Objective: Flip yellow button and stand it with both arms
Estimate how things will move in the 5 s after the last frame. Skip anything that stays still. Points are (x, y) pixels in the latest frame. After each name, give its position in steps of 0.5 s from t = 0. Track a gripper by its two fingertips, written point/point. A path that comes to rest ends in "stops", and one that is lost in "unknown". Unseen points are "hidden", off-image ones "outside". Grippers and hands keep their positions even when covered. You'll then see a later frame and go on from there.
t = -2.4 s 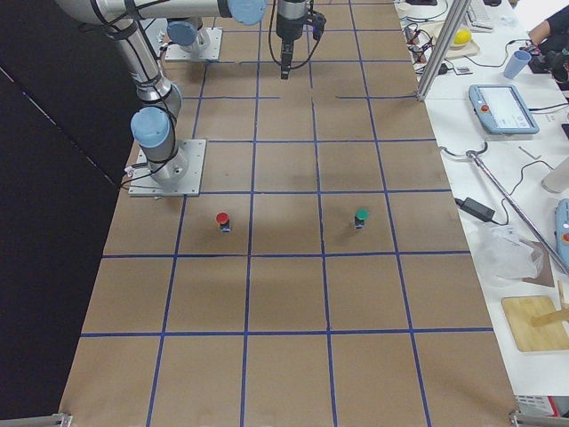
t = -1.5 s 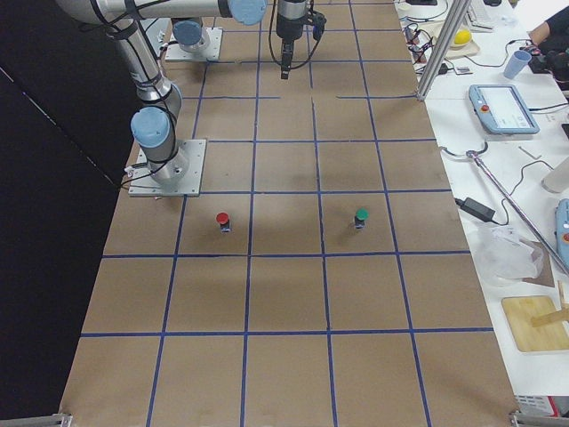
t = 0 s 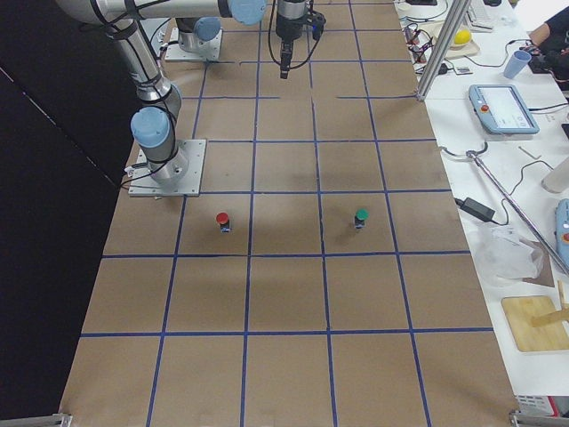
robot's left gripper: (292, 2)/(287, 11) (288, 8)/(283, 16) (286, 10)/(282, 17) (285, 12)/(282, 17) (287, 14)/(285, 16) (295, 11)/(294, 12) (298, 11)/(297, 9) (299, 7)/(299, 1) outside outside outside
robot's right gripper: (286, 61)/(284, 78) (286, 62)/(284, 79) (286, 62)/(284, 79) (286, 61)/(284, 78) (286, 62)/(284, 79) (292, 59)/(285, 77) (303, 39)/(287, 58) (315, 18)/(293, 35) (317, 7)/(295, 25) outside/(294, 10) outside

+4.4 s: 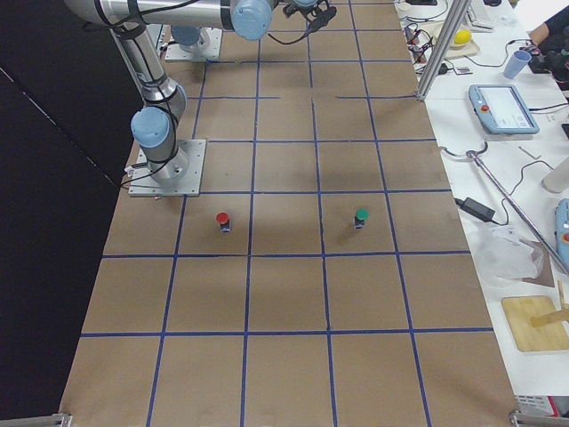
yellow push button: hidden hidden hidden hidden hidden hidden hidden hidden hidden (304, 91) (300, 132)
robot's left gripper: outside outside outside outside outside outside outside outside (299, 7)/outside (301, 5)/(306, 1) outside
robot's right gripper: outside/(294, 11) outside outside outside outside outside outside outside/(306, 6) (317, 39)/(309, 48) (302, 89)/(299, 99) (300, 131)/(302, 140)

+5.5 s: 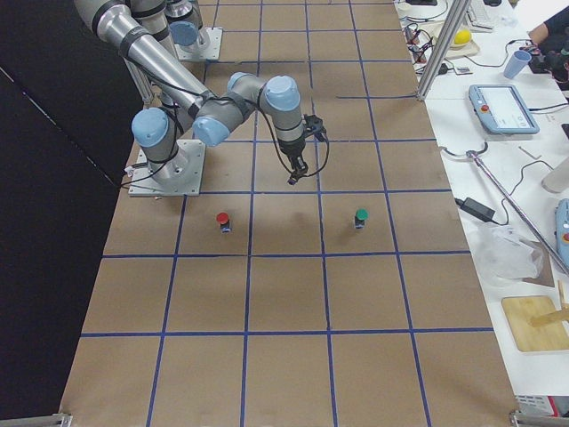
yellow push button: (296, 176) (294, 192) (296, 201) (298, 210) (298, 214) (298, 216) stops
robot's right gripper: (295, 168)/(300, 176) (292, 184)/(298, 191) (294, 205)/(300, 213) (295, 208)/(302, 215) (295, 209)/(302, 215) (294, 211)/(302, 218) (288, 208)/(303, 222) (286, 202)/(301, 220) (287, 182)/(296, 204) (298, 151)/(302, 175) (305, 108)/(305, 130)

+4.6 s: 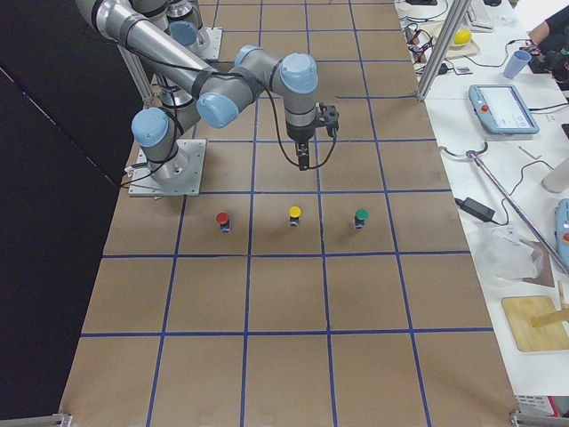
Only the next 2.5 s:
robot's right gripper: (300, 145)/(303, 169) (305, 101)/(304, 122) (293, 61)/(289, 79) (286, 59)/(282, 75) (292, 66)/(287, 83) (293, 68)/(288, 85)

